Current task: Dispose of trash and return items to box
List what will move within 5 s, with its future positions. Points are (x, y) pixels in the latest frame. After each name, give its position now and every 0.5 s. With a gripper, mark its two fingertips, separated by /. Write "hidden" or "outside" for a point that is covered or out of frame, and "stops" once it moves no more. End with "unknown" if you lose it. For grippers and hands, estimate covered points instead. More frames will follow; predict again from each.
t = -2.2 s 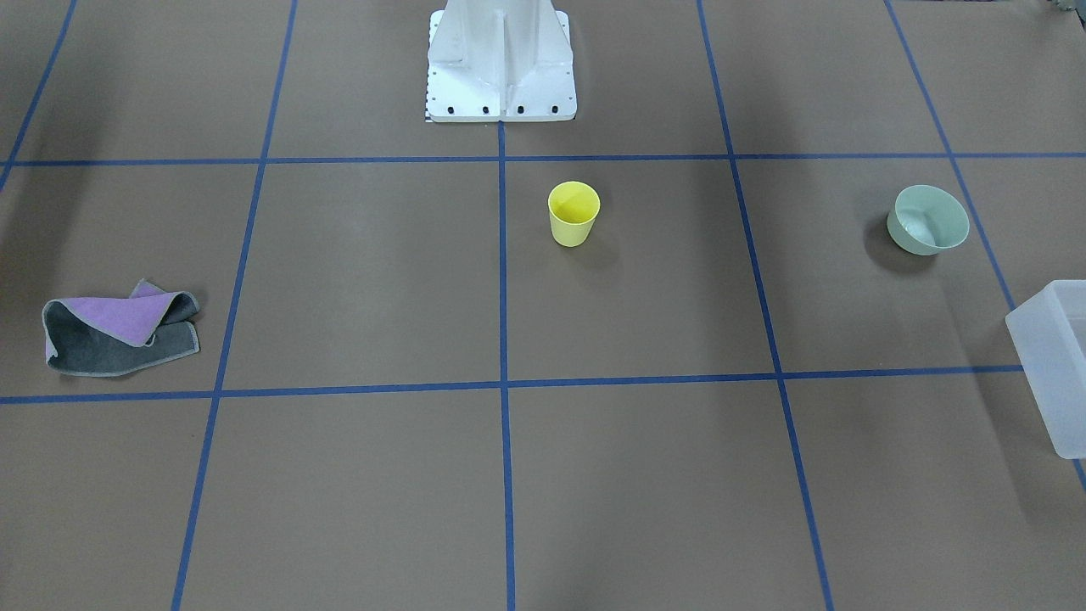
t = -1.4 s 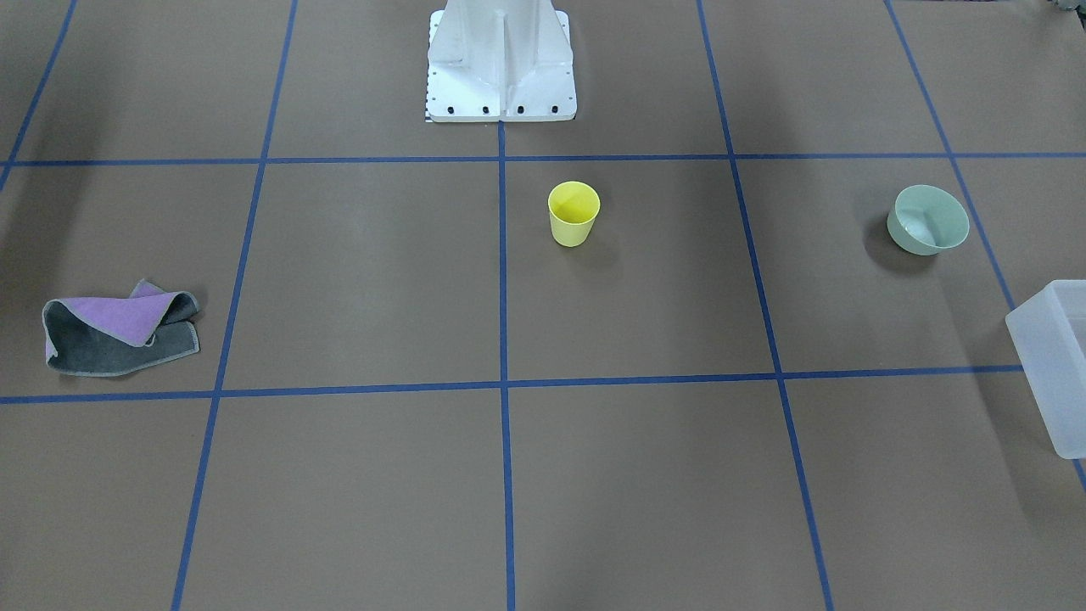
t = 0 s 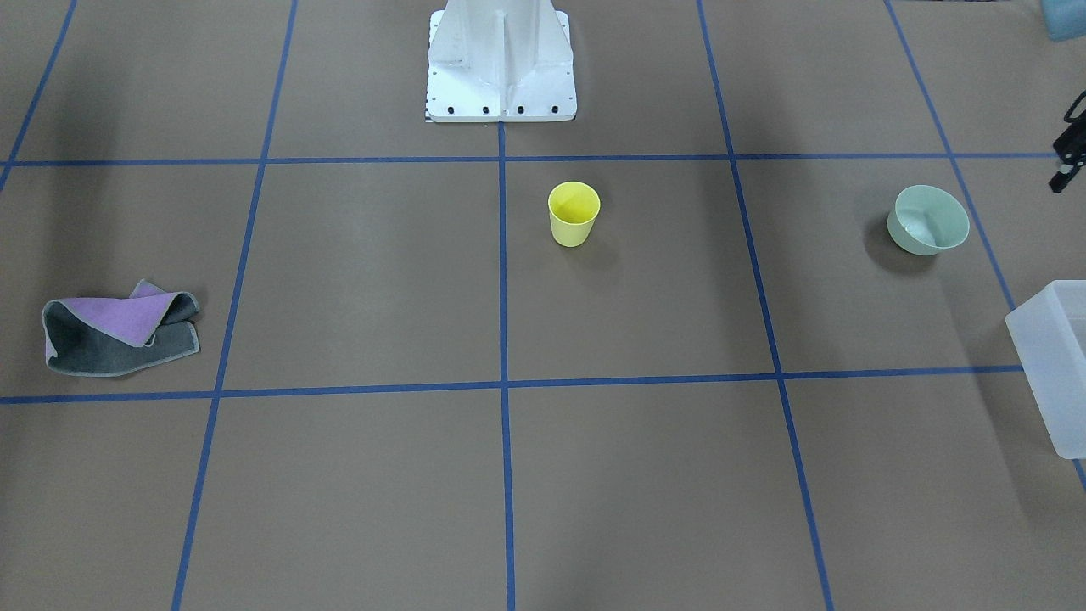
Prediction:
pale green bowl: (928, 221) (928, 221) (927, 220) (922, 219) (930, 219) (955, 219) hidden hidden hidden hidden hidden
robot's left gripper: outside/(1054, 191) (1022, 210)/(965, 201) (1015, 225)/(965, 218) (976, 235)/(943, 229) (944, 235)/(940, 234) (966, 223)/(965, 223) outside outside outside outside outside

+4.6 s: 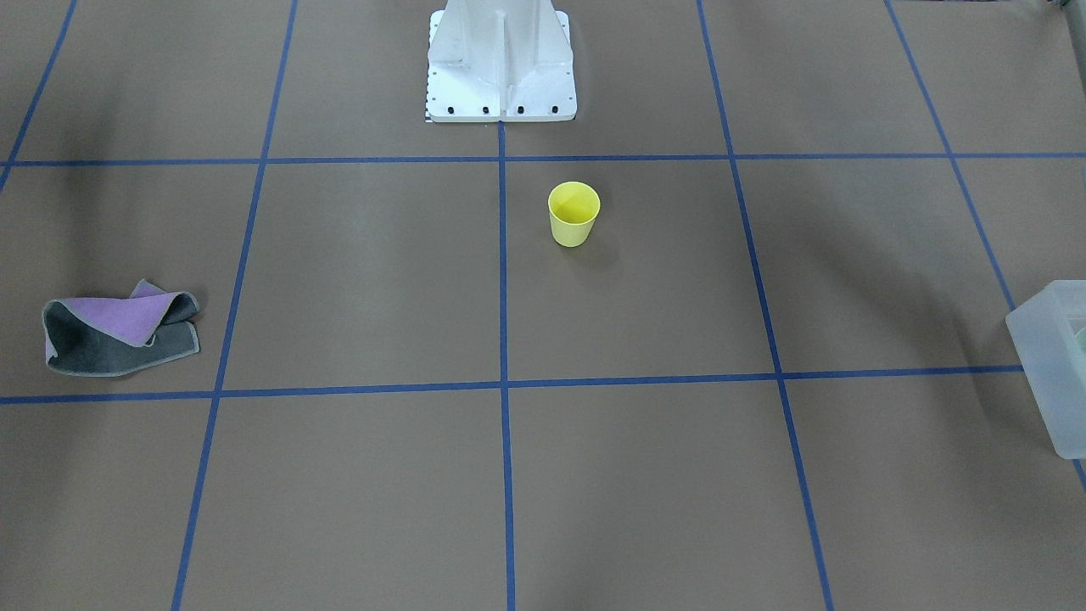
yellow cup: (574, 214) (574, 214) (574, 214) (574, 214) (574, 214) (574, 214) (574, 214) (575, 212) (605, 218) (643, 225) hidden
robot's left gripper: outside outside outside (1022, 235)/(958, 215) (838, 232)/(779, 217) (689, 208)/(631, 200) (628, 202)/(575, 199) (612, 211)/(583, 209) (588, 211)/(585, 211) (624, 220)/(621, 220) (793, 249)/(789, 248)

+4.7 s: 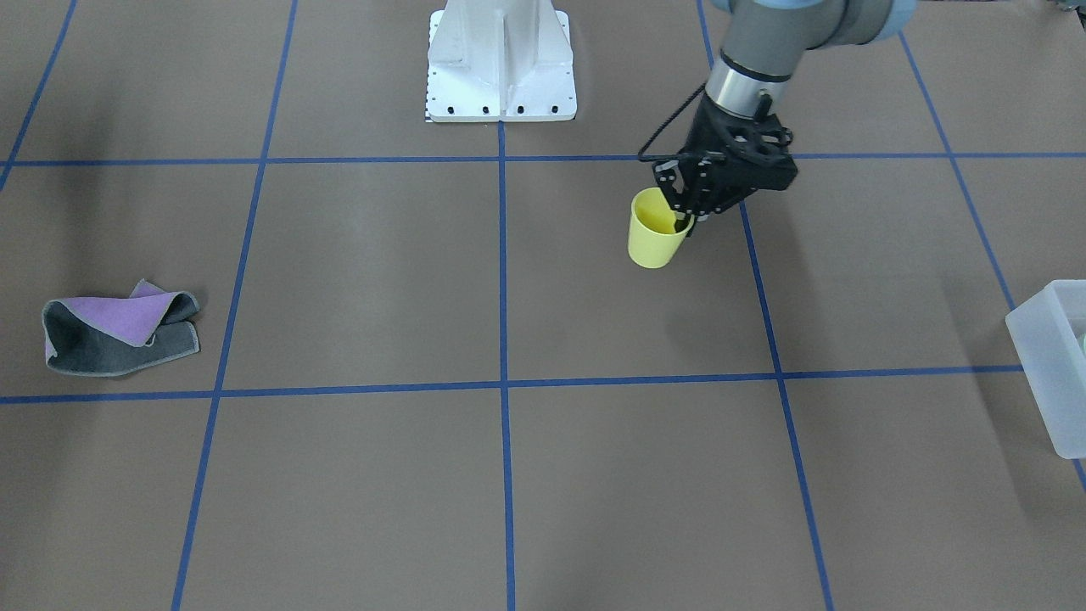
robot's left gripper: (682, 234)/(679, 234) (889, 259)/(885, 258) outside outside outside outside outside outside outside outside outside
robot's right gripper: outside outside outside outside outside outside outside outside outside (86, 282)/(13, 277) (143, 339)/(73, 339)

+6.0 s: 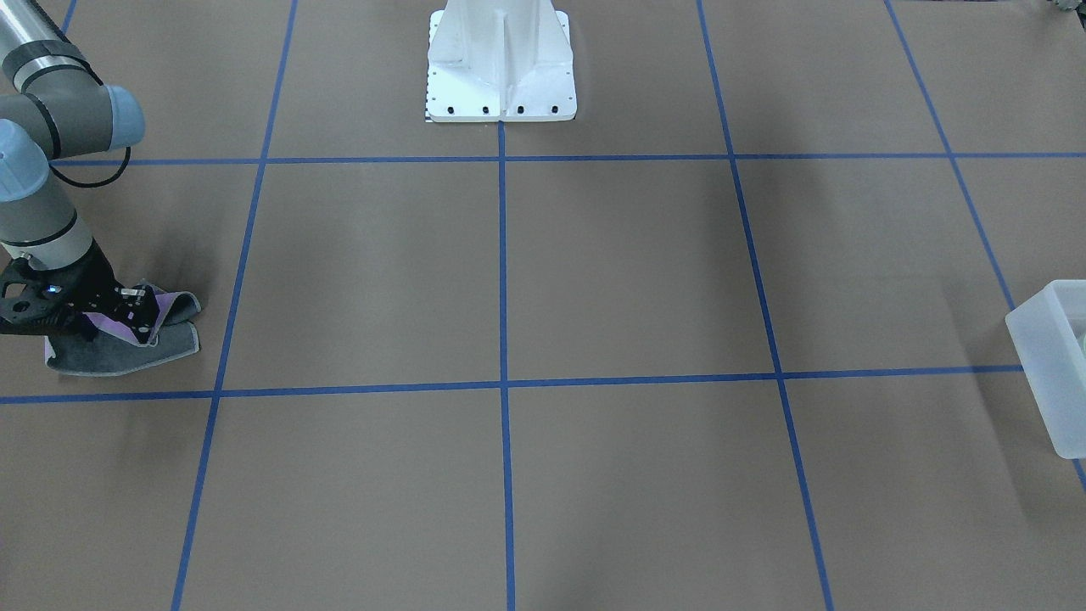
robot's right gripper: (146, 341)/(97, 339) (123, 342)/(118, 341) (100, 333)/(99, 333) outside outside outside outside outside outside outside outside

